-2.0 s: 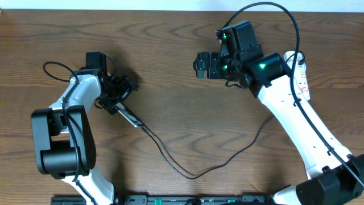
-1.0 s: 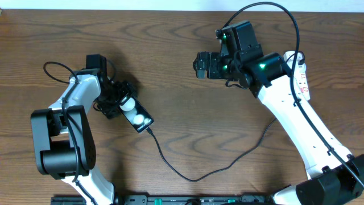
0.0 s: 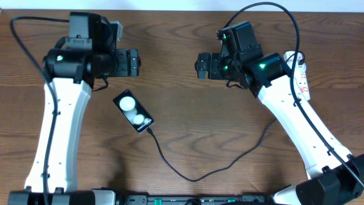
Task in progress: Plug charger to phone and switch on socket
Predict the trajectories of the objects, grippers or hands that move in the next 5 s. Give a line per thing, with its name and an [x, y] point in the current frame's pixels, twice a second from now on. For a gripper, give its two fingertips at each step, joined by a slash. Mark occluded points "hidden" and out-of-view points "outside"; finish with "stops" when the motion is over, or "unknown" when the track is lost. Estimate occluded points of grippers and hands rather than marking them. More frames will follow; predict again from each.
robot's right gripper: [197, 66]/[224, 67] [202, 64]/[228, 64] [313, 39]/[333, 51] [321, 69]/[345, 81] [297, 83]/[315, 93] [304, 64]/[324, 70] [291, 69]/[308, 73] [287, 70]/[304, 75] stops

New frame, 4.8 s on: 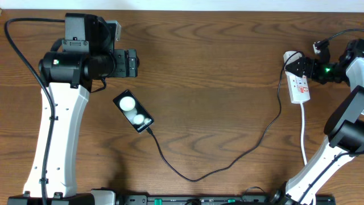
robot's right gripper: [286, 68]/[301, 73] [291, 70]/[308, 76] [290, 68]/[308, 74] [285, 67]/[304, 73] [282, 69]/[300, 76] [285, 68]/[305, 74] [286, 65]/[306, 72] [282, 67]/[302, 74] [282, 69]/[302, 76] [310, 67]/[334, 78] [309, 51]/[329, 68]

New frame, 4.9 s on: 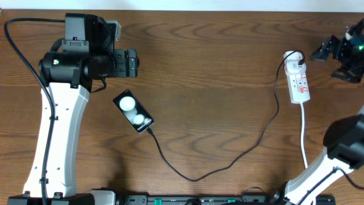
robot's left gripper: [110, 60]/[138, 61] [110, 60]/[138, 61] [110, 60]/[138, 61] [109, 63]/[138, 64] [95, 65]/[129, 70] [103, 98]/[135, 108] [109, 112]/[136, 120] [96, 117]/[123, 116] [91, 118]/[118, 115] stops
robot's right gripper: [309, 56]/[331, 73] [314, 51]/[337, 68] [316, 53]/[340, 70] [316, 53]/[340, 70] [316, 53]/[341, 70] stops

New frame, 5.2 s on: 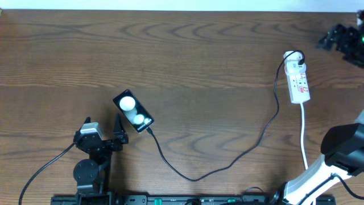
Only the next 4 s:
robot's right gripper: [317, 42]/[343, 56] [238, 41]/[267, 35] [250, 79]/[283, 74] [253, 111]/[285, 107] [260, 117]/[292, 115] stops

